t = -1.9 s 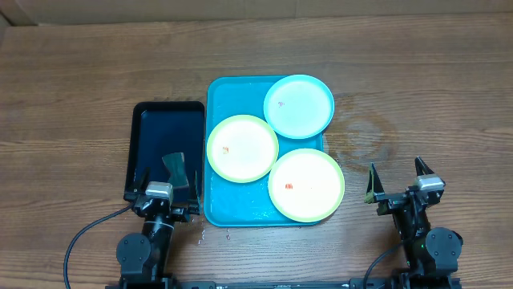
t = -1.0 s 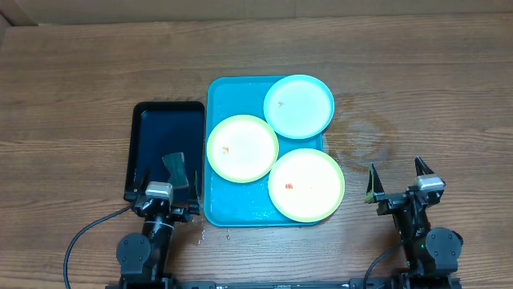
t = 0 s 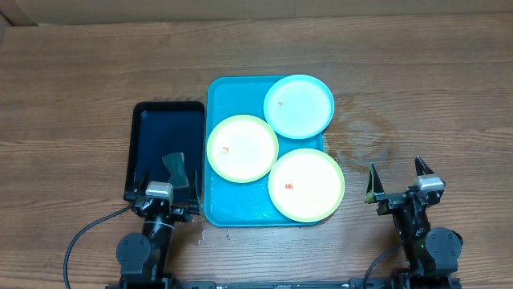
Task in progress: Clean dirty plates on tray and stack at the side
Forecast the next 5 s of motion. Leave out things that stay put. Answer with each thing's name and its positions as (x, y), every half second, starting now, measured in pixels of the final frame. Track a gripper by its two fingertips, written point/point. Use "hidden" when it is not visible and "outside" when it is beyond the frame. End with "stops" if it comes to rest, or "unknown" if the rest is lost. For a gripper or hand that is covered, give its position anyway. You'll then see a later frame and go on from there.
robot's left gripper: (149, 167)/(192, 172) (149, 167)/(192, 172) (149, 167)/(192, 172) (149, 167)/(192, 172) (149, 167)/(192, 172) (149, 167)/(192, 172) (149, 167)/(192, 172) (149, 167)/(192, 172) (149, 167)/(192, 172) (140, 159)/(187, 164) (133, 164)/(176, 161)

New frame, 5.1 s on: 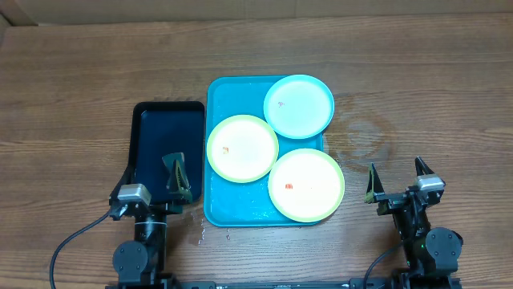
robot's left gripper: (132, 166)/(174, 161) (137, 174)/(175, 166) (137, 174)/(175, 166) (137, 174)/(175, 166) (130, 175)/(169, 165) (122, 175)/(162, 164) (116, 162)/(161, 149) (141, 131)/(184, 122) (164, 144)/(167, 143) (167, 156)/(180, 152) (159, 158)/(178, 154)

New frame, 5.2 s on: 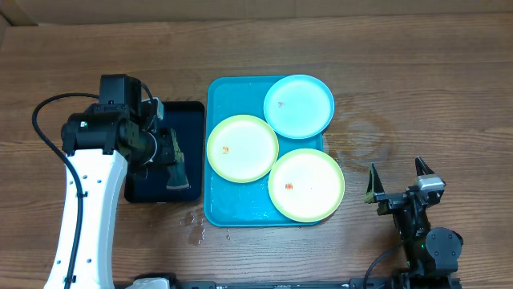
robot's left gripper: (158, 158)/(178, 154) (164, 149)/(170, 148) (161, 149)/(166, 148) (162, 150)/(164, 150) (158, 137)/(160, 136) (171, 140)/(181, 138) (164, 152)/(185, 147) (160, 155)/(178, 149) (160, 152)/(179, 146) (164, 158)/(184, 152) (165, 160)/(185, 154)

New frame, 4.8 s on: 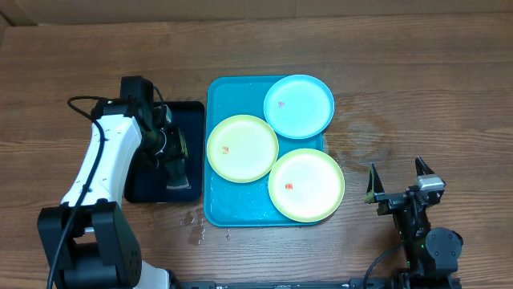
dark green sponge: (176, 171) (176, 171) (176, 171) (176, 171) (176, 171) (176, 171) (176, 171) (176, 171) (176, 171) (176, 170) (170, 139)
robot's left gripper: (165, 161)/(185, 155) (165, 157)/(185, 151) (162, 157)/(182, 151) (161, 157)/(182, 151) (161, 156)/(181, 150) (170, 153)/(172, 152) (169, 172)/(180, 169) (171, 174)/(180, 171) (170, 174)/(180, 171) (176, 174)/(177, 174) (167, 136)/(168, 136)

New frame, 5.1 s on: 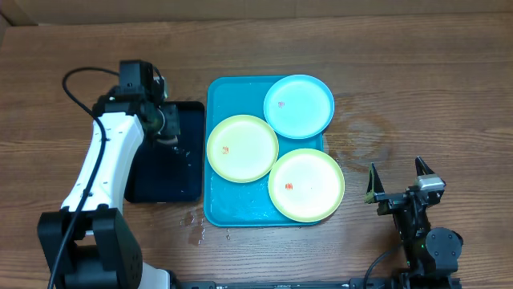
dark green sponge: (167, 125) (168, 125) (175, 141) (175, 143) (175, 143) (175, 143) (175, 142) (175, 141) (175, 140) (178, 143) (184, 135)
robot's left gripper: (165, 125)/(165, 125) (170, 119)/(171, 119) (174, 144)/(175, 144) (173, 144)/(174, 144) (172, 144)/(173, 144) (172, 144)/(173, 144) (172, 143)/(172, 143) (171, 143)/(171, 143) (173, 141)/(173, 141) (175, 146)/(175, 146) (184, 139)/(184, 139)
robot's right gripper: (369, 165)/(414, 158) (369, 165)/(414, 158) (369, 165)/(414, 158) (369, 165)/(414, 158) (369, 165)/(414, 158) (369, 165)/(414, 158) (369, 165)/(414, 158) (369, 165)/(414, 158) (369, 165)/(414, 158) (371, 163)/(416, 157) (360, 162)/(402, 151)

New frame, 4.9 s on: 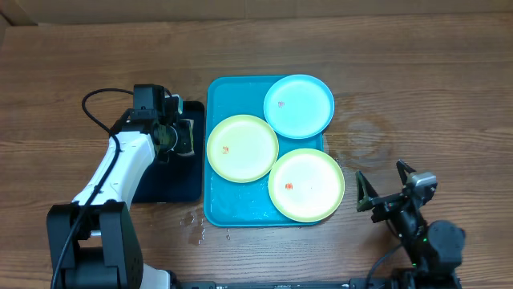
dark green sponge: (184, 137) (183, 128) (193, 115) (226, 124) (227, 133) (227, 136) (227, 136) (226, 136) (225, 136) stops
yellow-green plate: (306, 185) (306, 185) (306, 185) (306, 185) (306, 185) (306, 185) (307, 187) (309, 192) (311, 197) stops
robot's left gripper: (183, 140)/(183, 140) (181, 129)/(181, 129) (194, 117)/(194, 117) (224, 125)/(224, 125) (226, 134)/(226, 134) (227, 138)/(227, 138) (227, 138)/(227, 138) (225, 138)/(225, 138) (225, 138)/(225, 138) (223, 137)/(223, 137) (221, 138)/(221, 138)
robot's right gripper: (355, 172)/(395, 161) (357, 117)/(397, 113) (314, 106)/(324, 107) (279, 127)/(298, 128) (278, 133)/(295, 135) (270, 146)/(285, 146) (272, 145)/(285, 145) (269, 117)/(285, 117) (270, 144)/(283, 144) (277, 148)/(279, 148) (272, 148)/(281, 148)

